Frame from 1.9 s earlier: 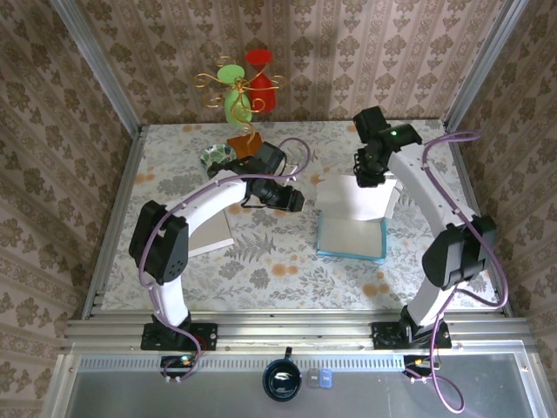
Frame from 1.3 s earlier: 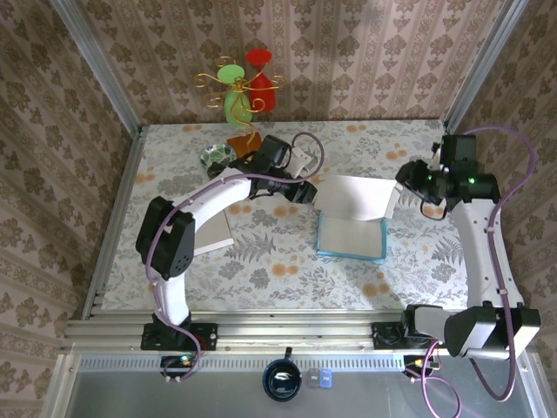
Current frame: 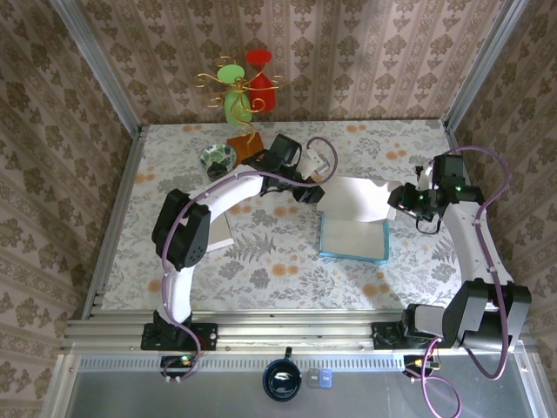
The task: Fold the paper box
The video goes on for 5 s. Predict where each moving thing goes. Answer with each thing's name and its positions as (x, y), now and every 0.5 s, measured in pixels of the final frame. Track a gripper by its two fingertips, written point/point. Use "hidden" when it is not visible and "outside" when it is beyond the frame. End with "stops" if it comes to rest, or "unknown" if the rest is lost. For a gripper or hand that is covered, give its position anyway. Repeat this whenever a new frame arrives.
blue and white paper box: (357, 219) (357, 216) (357, 216) (329, 220) (309, 227) (304, 230) (304, 231) (307, 226) (314, 208) (317, 192) (318, 191)
robot's left gripper: (318, 188)/(324, 195) (323, 190)/(325, 193) (324, 192)/(324, 192) (295, 196)/(295, 196) (275, 203)/(275, 203) (273, 201)/(273, 201) (273, 200)/(274, 201) (276, 200)/(276, 200) (285, 174)/(285, 174) (289, 159)/(290, 159) (291, 167)/(291, 167)
robot's right gripper: (391, 201)/(401, 206) (390, 200)/(398, 204) (390, 200)/(397, 204) (371, 194)/(380, 194) (351, 202)/(361, 201) (347, 205)/(356, 203) (343, 210)/(348, 209) (346, 212)/(347, 212) (350, 185)/(350, 185) (350, 166)/(351, 166) (352, 169)/(352, 170)

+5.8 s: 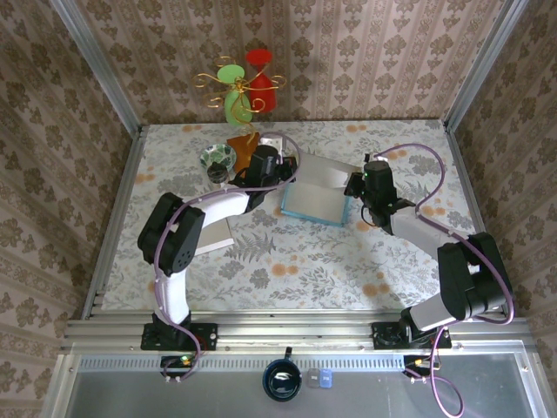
blue and white paper box: (319, 189) (319, 190) (319, 196) (323, 205) (327, 207) (328, 207) (328, 207) (328, 208) (326, 209) (325, 210) (323, 213)
robot's left gripper: (294, 161)/(295, 161) (294, 163)/(294, 163) (293, 171)/(293, 171) (298, 180)/(298, 180) (300, 181)/(300, 181) (300, 181)/(301, 181) (300, 181)/(301, 181) (300, 181)/(301, 181) (301, 181)/(301, 181) (301, 182)/(302, 182) (299, 188)/(300, 188)
robot's right gripper: (354, 176)/(354, 176) (353, 175)/(353, 176) (352, 184)/(352, 184) (347, 193)/(362, 197) (337, 199)/(358, 212) (356, 179)/(371, 201) (377, 172)/(382, 191) (363, 189)/(366, 200) (358, 195)/(361, 204) (356, 199)/(358, 206) (354, 204)/(357, 210)

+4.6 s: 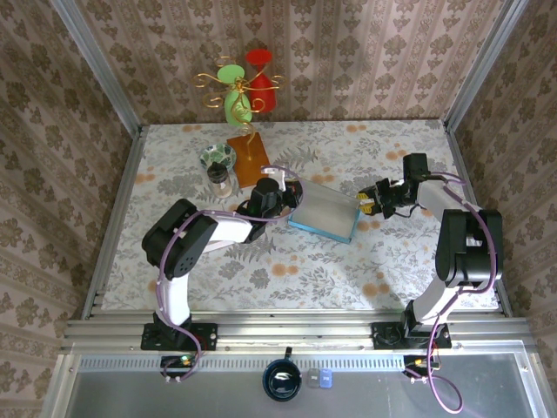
blue and white paper box: (325, 210) (323, 214) (322, 218) (321, 222) (324, 223) stops
robot's left gripper: (301, 182)/(301, 182) (296, 192)/(299, 191) (287, 217)/(299, 216) (280, 219)/(291, 218) (276, 174)/(289, 173) (288, 206)/(301, 208) (287, 214)/(299, 216) (288, 215)/(300, 217) (293, 220)/(301, 220) (296, 226)/(302, 225) (287, 224)/(299, 224)
robot's right gripper: (356, 199)/(358, 206) (353, 205)/(356, 211) (348, 218)/(352, 223) (350, 222)/(355, 227) (352, 222)/(360, 230) (353, 222)/(363, 232) (353, 229)/(366, 240) (353, 237)/(366, 248) (352, 237)/(366, 248) (351, 235)/(364, 246) (350, 235)/(361, 245)

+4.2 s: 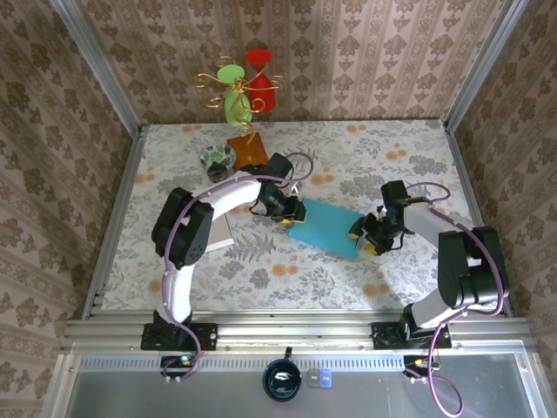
blue and white paper box: (327, 227) (326, 227) (325, 227) (324, 228) (325, 228) (326, 228) (328, 228) (326, 225) (323, 219) (322, 214) (321, 210)
robot's left gripper: (295, 222)/(303, 221) (293, 226)/(302, 225) (285, 222)/(296, 221) (285, 223)/(296, 222) (286, 230)/(295, 229) (292, 230)/(297, 229) (294, 229)/(297, 229) (293, 228)/(294, 228) (290, 226)/(291, 226) (290, 226)/(292, 225) (290, 198)/(296, 200)
robot's right gripper: (352, 237)/(365, 248) (350, 235)/(363, 246) (350, 235)/(360, 244) (350, 233)/(360, 242) (350, 233)/(360, 242) (353, 230)/(364, 240) (359, 217)/(371, 228) (352, 218)/(364, 229) (344, 218)/(354, 229) (338, 214)/(343, 222) (339, 202)/(342, 209)

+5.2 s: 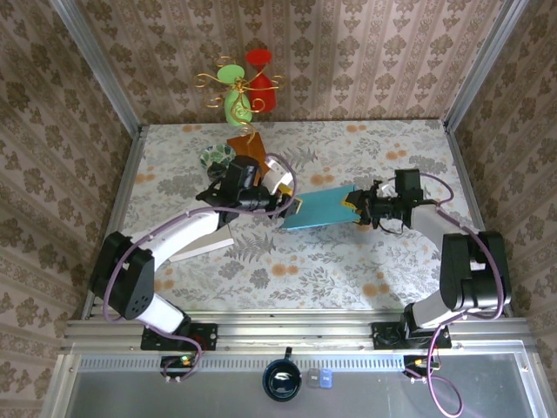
blue and white paper box: (321, 209) (323, 226) (323, 230) (328, 228) (327, 221) (329, 221) (330, 220) (329, 219) (328, 219) (328, 218) (322, 219)
robot's left gripper: (292, 193)/(301, 203) (295, 209)/(298, 234) (298, 220)/(299, 243) (302, 216)/(304, 233) (305, 216)/(307, 230) stops
robot's right gripper: (341, 203)/(343, 211) (344, 221)/(345, 231) (344, 224)/(345, 233) (348, 221)/(347, 236) (372, 195)/(369, 213) (363, 222)/(367, 234) (352, 211)/(357, 223) (348, 206)/(350, 213) (347, 207)/(349, 212) (347, 207)/(349, 212) (351, 200)/(358, 207)

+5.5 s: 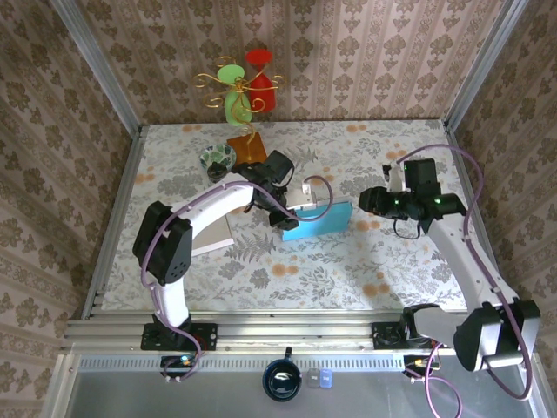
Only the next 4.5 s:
robot's left gripper: (295, 218)/(297, 225) (293, 221)/(294, 228) (293, 221)/(294, 228) (294, 220)/(295, 228) (294, 220)/(295, 227) (294, 220)/(295, 227) (296, 221)/(297, 228) (298, 221)/(299, 228) (293, 209)/(301, 229) (259, 176)/(285, 192)
robot's right gripper: (360, 201)/(369, 203) (353, 199)/(362, 199) (346, 201)/(353, 200) (348, 201)/(352, 200) (349, 202)/(353, 202) (350, 203)/(353, 203) (355, 206)/(355, 206) (356, 208)/(357, 208) (361, 211)/(361, 211) (364, 212)/(365, 212)

